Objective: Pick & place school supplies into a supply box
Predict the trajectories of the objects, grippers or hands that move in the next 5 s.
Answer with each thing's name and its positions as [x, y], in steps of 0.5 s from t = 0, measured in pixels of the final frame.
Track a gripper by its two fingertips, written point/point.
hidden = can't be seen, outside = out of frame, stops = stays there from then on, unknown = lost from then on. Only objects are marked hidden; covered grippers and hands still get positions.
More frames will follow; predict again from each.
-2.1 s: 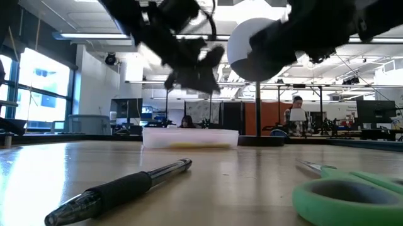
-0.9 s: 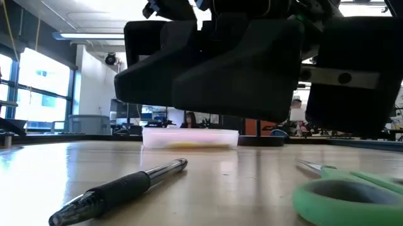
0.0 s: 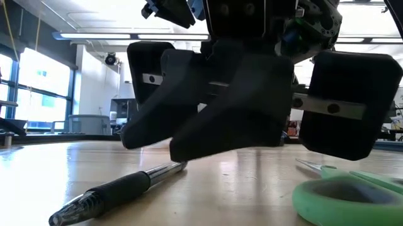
black pen: [120, 190] [124, 188] [129, 185] [151, 93] [173, 96] [180, 124] hidden hidden hidden hidden hidden
green-handled scissors: [351, 195] [349, 195] [346, 196] [345, 196] [345, 196] [345, 196] [345, 196] [345, 196] [345, 196] [345, 196] [341, 196]
robot's left gripper: [189, 28]/[195, 24] [189, 28]/[195, 24] [188, 29]/[194, 25] [187, 30]/[192, 27] [166, 11]/[172, 11] [167, 5]/[175, 3] [170, 4]/[177, 2] [170, 7]/[177, 4] [170, 7]/[177, 5] [172, 8]/[179, 4] [177, 9]/[184, 2]
robot's right gripper: [183, 136]/[145, 124] [150, 199]/[110, 183] outside [133, 68]/[131, 67] [165, 103]/[165, 102] [175, 125]/[175, 124] [178, 131]/[178, 128] [204, 107]/[202, 102] outside outside outside

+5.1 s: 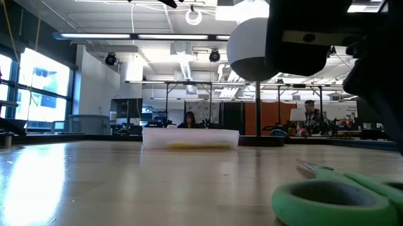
green-handled scissors: [340, 196] [337, 188] [199, 72] [181, 94] [176, 113] [177, 129] [179, 137] [179, 133] [179, 136] hidden hidden
translucent supply box with orange lid: [190, 138] [190, 138] [190, 138] [190, 138] [190, 138] [190, 138] [191, 138] [191, 131] [189, 133] [198, 140] [215, 142]
robot's left gripper: [176, 9]/[183, 3] [180, 6]/outside [180, 5]/outside [180, 5]/outside [181, 5]/outside [181, 5]/outside [181, 5]/outside [184, 2]/outside [184, 2]/outside [182, 4]/outside [145, 42]/[153, 36]
robot's right gripper: outside outside [218, 86]/[217, 85] [168, 80]/[168, 80] [170, 116]/[170, 115] [170, 123]/[170, 122] [171, 127]/[170, 123] [184, 138]/[183, 135] [191, 141]/[188, 136] [203, 147]/[202, 147] [241, 149]/[241, 149]

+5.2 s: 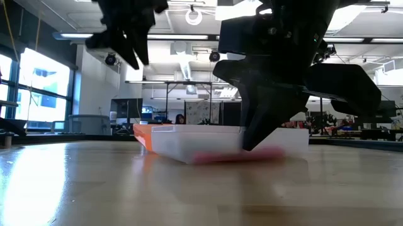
translucent supply box with orange lid: [222, 143] [220, 143] [219, 143] [219, 142] [224, 139] [228, 136] [232, 127] [236, 119] [250, 116] [291, 140] [321, 161]
robot's left gripper: [139, 71]/[148, 66] [143, 97]/[153, 93] [147, 107]/[147, 107] [142, 134]/[143, 134] [157, 142]/[157, 142] [175, 126]/[175, 126] [202, 98]/[202, 98] [213, 73]/[213, 73] [221, 51]/[221, 51] [223, 57]/[224, 56] [231, 57]/[232, 57]
robot's right gripper: [247, 146]/[246, 146] [246, 144]/[242, 142] [245, 127]/[237, 122] [268, 115]/[267, 115] [271, 160]/[271, 159] [268, 159]/[268, 159] [269, 159]/[269, 159] [265, 155]/[265, 155] [278, 154]/[278, 154] [293, 50]/[293, 50] [290, 124]/[289, 124]

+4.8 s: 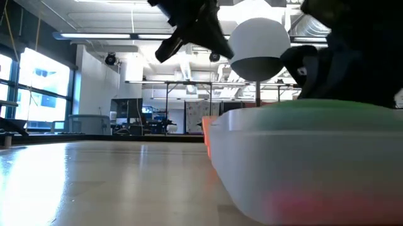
green-handled scissors: [327, 116] hidden hidden hidden hidden [218, 154] [222, 154] [226, 154] [237, 151] [252, 144] [263, 140]
translucent supply box with orange lid: [324, 163] [318, 159] [318, 159] [310, 158] [268, 153] [235, 148] [239, 148] [243, 148] [252, 140] [264, 126] [273, 112]
robot's left gripper: [230, 56]/[231, 56] [224, 65]/[224, 65] [195, 85]/[195, 85] [214, 73]/[215, 73] [214, 73]/[214, 73] [189, 92]/[189, 92] [140, 115]/[140, 115] [143, 135]/[143, 135] [181, 119]/[181, 119] [198, 103]/[198, 103] [228, 63]/[228, 63]
robot's right gripper: [294, 120]/[294, 120] [290, 37]/[290, 37] outside outside outside [347, 149]/[347, 149] [373, 145]/[373, 145] [356, 164]/[356, 164] [334, 161]/[334, 161] [335, 161]/[335, 161] [344, 171]/[344, 171]

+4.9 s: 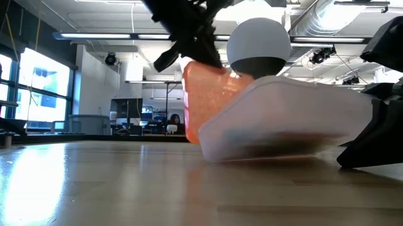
translucent supply box with orange lid: [274, 114] [271, 104] [274, 118] [277, 148] [277, 148] [277, 148] [285, 136] [272, 134] [267, 134] [269, 134] [272, 134]
robot's left gripper: [223, 71]/[223, 71] [240, 39]/[240, 39] [247, 32]/[248, 31] [248, 53]/[248, 53] [179, 112]/[179, 112] [188, 136]/[188, 136] [222, 106]/[222, 106] [244, 80]/[244, 80] [258, 77]/[258, 77] [274, 72]/[274, 72] [265, 114]/[265, 114]
robot's right gripper: [342, 169]/[342, 169] [358, 175]/[358, 175] outside outside outside [399, 151]/[399, 151] [372, 158]/[372, 158] [352, 150]/[352, 150] [367, 136]/[367, 136] [326, 78]/[326, 78] [326, 117]/[326, 117]

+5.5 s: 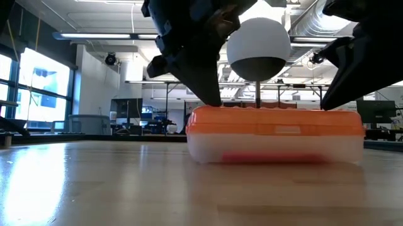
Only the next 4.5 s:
translucent supply box with orange lid: [275, 135] [265, 135] [259, 135] stops
robot's left gripper: [211, 110]/[212, 110] [197, 89]/[197, 89] [147, 3]/[147, 3] outside [113, 38]/[112, 37] [95, 53]/[93, 52] [89, 58]/[87, 55] stops
robot's right gripper: [330, 104]/[330, 104] [319, 94]/[319, 94] [341, 5]/[341, 5] outside outside [368, 10]/[368, 10] [388, 16]/[388, 16] outside [331, 44]/[331, 44] [317, 53]/[317, 53]

